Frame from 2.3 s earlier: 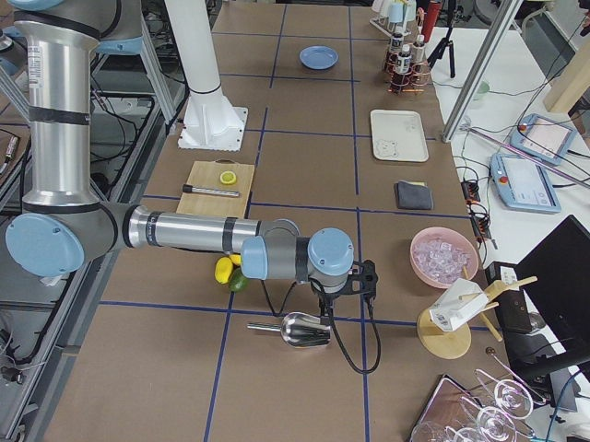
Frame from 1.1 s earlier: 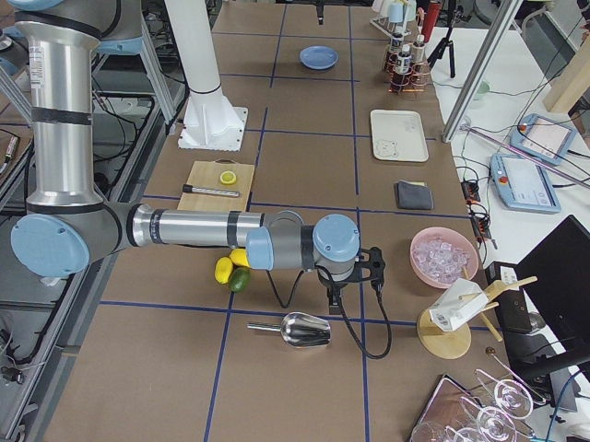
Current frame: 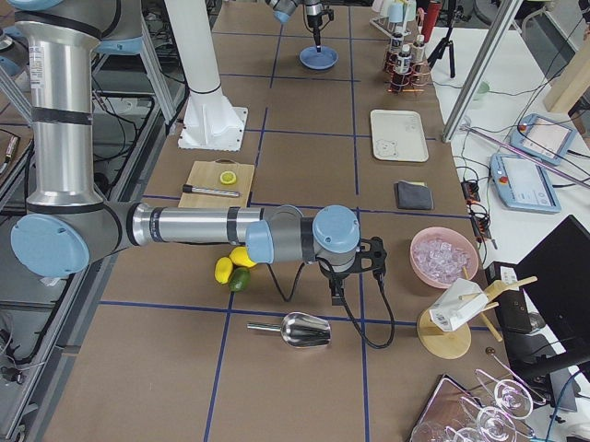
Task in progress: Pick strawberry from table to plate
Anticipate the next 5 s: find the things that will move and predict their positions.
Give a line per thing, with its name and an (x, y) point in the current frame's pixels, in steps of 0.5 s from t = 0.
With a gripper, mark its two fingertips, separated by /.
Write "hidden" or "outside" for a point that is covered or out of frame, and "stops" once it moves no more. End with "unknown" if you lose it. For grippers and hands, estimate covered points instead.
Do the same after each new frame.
blue plate: (318, 57) (315, 55) (312, 53) (311, 71) (312, 96) (313, 121) (313, 125) stops
robot's left gripper: (316, 51)/(316, 55) (314, 51)/(314, 52) (313, 44)/(313, 44) (332, 55)/(332, 55) (317, 95)/(317, 95) (305, 112)/(305, 112) (303, 108)/(306, 111) (315, 86)/(320, 92) (335, 57)/(340, 64) (341, 46)/(346, 53) (342, 45)/(346, 53)
robot's right gripper: (335, 262)/(337, 295) (336, 260)/(338, 293) (336, 260)/(338, 293) (333, 265)/(334, 298) (333, 264)/(335, 298) (334, 263)/(335, 296) (335, 260)/(335, 294) (339, 237)/(339, 266) (324, 233)/(324, 257) (310, 234)/(310, 257) (307, 239)/(307, 261)

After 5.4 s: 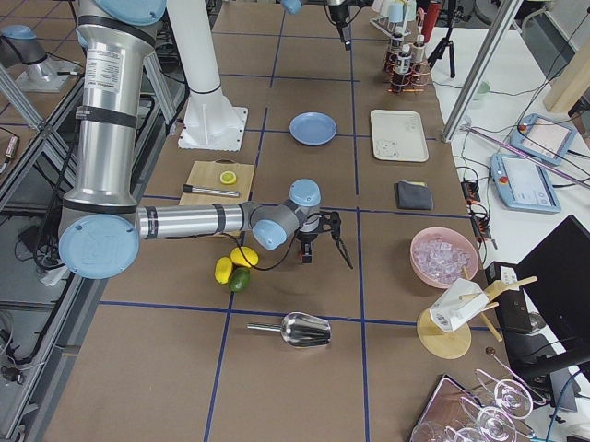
small red strawberry: (302, 253) (305, 238) (307, 223) (310, 186) (312, 150) (314, 120) (312, 124) (314, 129) stops
robot's left gripper: (342, 45)/(346, 53) (342, 45)/(346, 53) (346, 35)/(348, 44) (347, 12)/(345, 23) outside/(340, 3) outside stops
robot's right gripper: (306, 242)/(307, 260) (305, 248)/(306, 255) (311, 218)/(312, 225) (327, 155)/(327, 161) (321, 121)/(321, 126) (317, 119)/(316, 123) (314, 123)/(313, 127) (316, 124)/(315, 129) (327, 108)/(323, 123) (335, 119)/(334, 136) (344, 161)/(350, 181)

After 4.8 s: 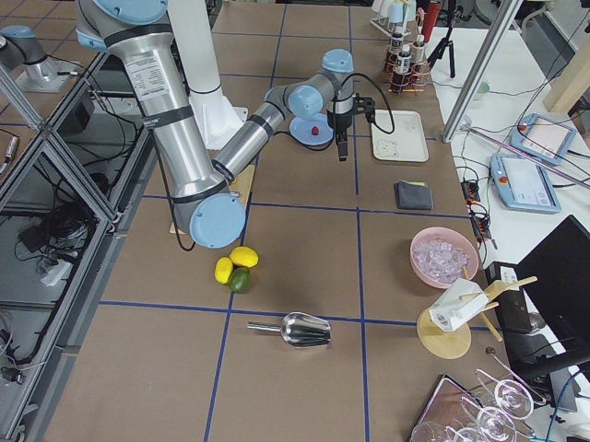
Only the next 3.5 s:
robot's left gripper: outside outside outside/(330, 0) outside/(324, 2) stops
robot's right gripper: (340, 142)/(342, 161) (349, 197)/(358, 221) (337, 255)/(346, 285) (331, 272)/(339, 304) (331, 288)/(338, 321) (334, 288)/(340, 321) (336, 284)/(342, 317) (337, 283)/(343, 316)

